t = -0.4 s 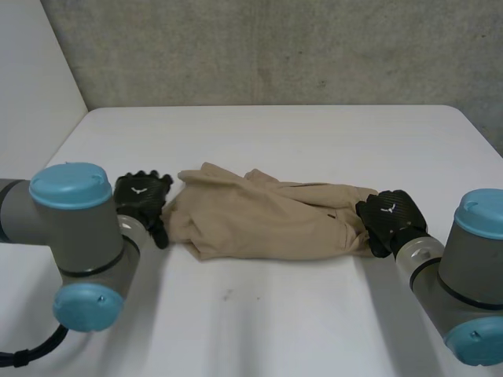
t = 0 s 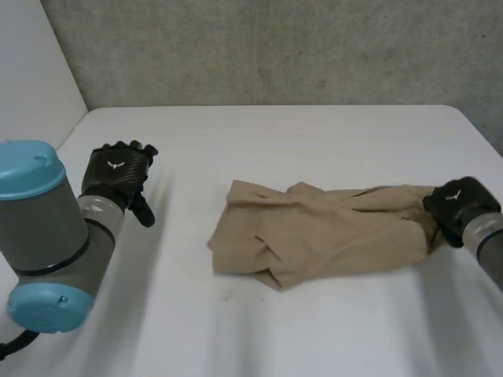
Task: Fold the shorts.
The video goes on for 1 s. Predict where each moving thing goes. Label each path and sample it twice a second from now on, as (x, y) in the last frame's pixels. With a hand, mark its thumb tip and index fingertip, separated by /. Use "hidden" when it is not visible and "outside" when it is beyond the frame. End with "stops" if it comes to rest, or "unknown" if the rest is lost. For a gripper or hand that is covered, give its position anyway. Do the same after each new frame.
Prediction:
tan shorts: (321, 230) (283, 221) (269, 232)
left black robot hand: (149, 222)/(154, 152) (162, 207)/(167, 131) (178, 181)/(183, 103)
right black robot hand: (442, 229)/(427, 205) (237, 221)/(226, 207) (280, 186)/(252, 107)

